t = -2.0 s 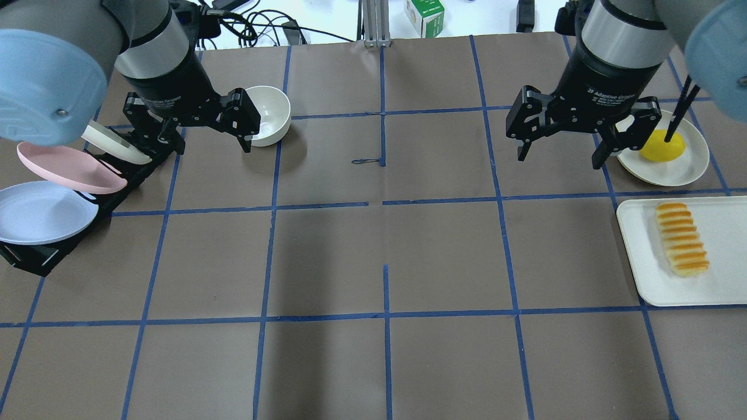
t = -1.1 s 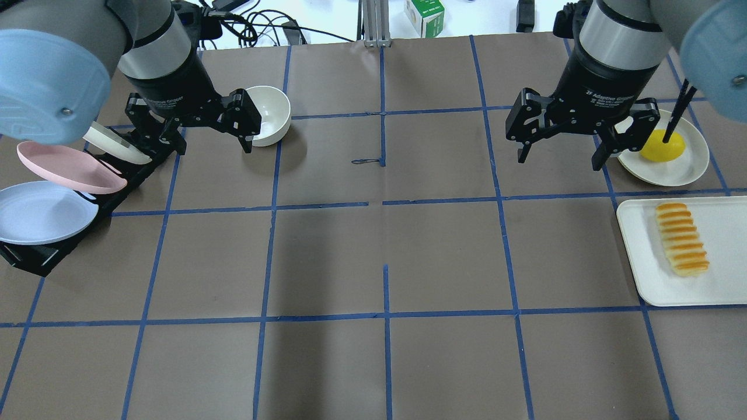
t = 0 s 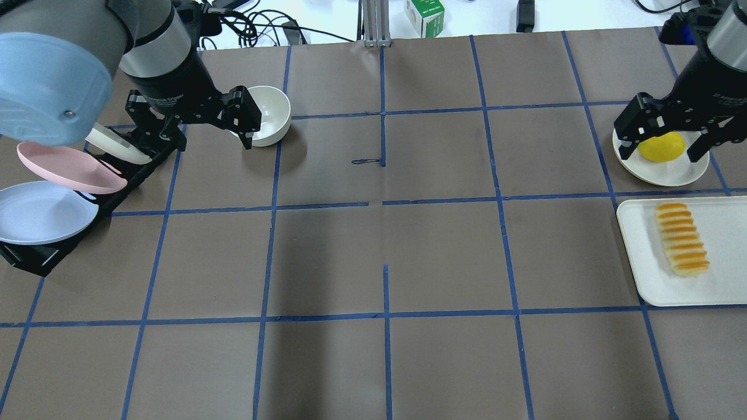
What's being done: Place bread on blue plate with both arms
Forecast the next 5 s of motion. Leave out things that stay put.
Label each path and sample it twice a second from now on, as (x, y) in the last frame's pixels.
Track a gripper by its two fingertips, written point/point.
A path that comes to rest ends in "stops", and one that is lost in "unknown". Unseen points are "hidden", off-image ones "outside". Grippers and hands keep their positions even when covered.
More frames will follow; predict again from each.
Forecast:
blue plate: (43, 212) (43, 212) (43, 212) (43, 212) (43, 212) (42, 214) (32, 225) (22, 235) (58, 233) (161, 212) (275, 179)
striped bread loaf: (682, 238) (682, 238) (682, 238) (682, 238) (682, 238) (683, 237) (696, 226) (708, 216) (699, 188) (658, 136) (552, 131)
robot's left gripper: (188, 146)/(247, 143) (119, 144)/(180, 134) outside/(28, 149) outside outside outside outside outside outside (105, 233)/(105, 233) (225, 198)/(225, 198)
robot's right gripper: (623, 157)/(687, 160) (665, 189)/(723, 187) (665, 210)/(716, 210) (670, 222)/(718, 223) (663, 230)/(709, 232) (657, 234)/(699, 237) (674, 237)/(685, 238) (695, 224)/(703, 224) (706, 184)/(714, 185) (654, 130)/(662, 131) (547, 126)/(554, 127)

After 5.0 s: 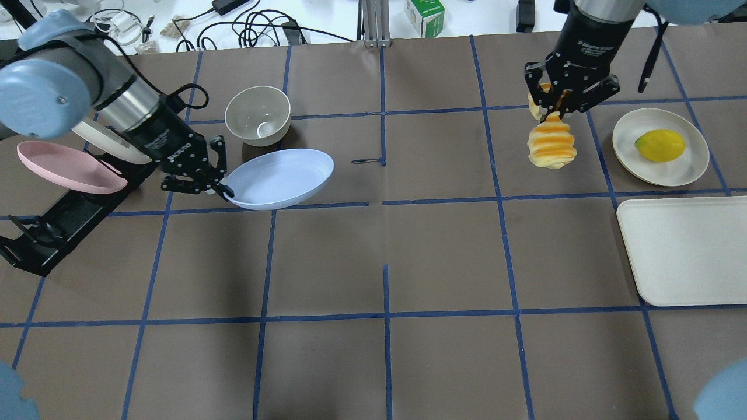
blue plate: (278, 178) (349, 174) (375, 185) (377, 191) stops
striped bread loaf: (550, 131) (508, 141) (464, 156) (429, 170) (398, 184) (377, 196) (378, 204) (381, 202) stops
robot's left gripper: (228, 197)/(228, 197) (309, 188)/(309, 188) (332, 198)/(332, 198) (335, 205)/(336, 204) (302, 191)/(326, 179) (217, 150)/(266, 136) (166, 143)/(225, 135) (163, 149)/(223, 142) (166, 143)/(225, 136) (165, 131)/(224, 125) (165, 131)/(223, 125)
robot's right gripper: (545, 126)/(553, 128) (505, 135)/(512, 137) (460, 147)/(467, 148) (423, 160)/(429, 161) (394, 171)/(400, 172) (374, 183)/(380, 183) (375, 194)/(380, 194) (362, 192)/(394, 193) (386, 167)/(431, 171) (467, 134)/(523, 141) (503, 139)/(568, 148)

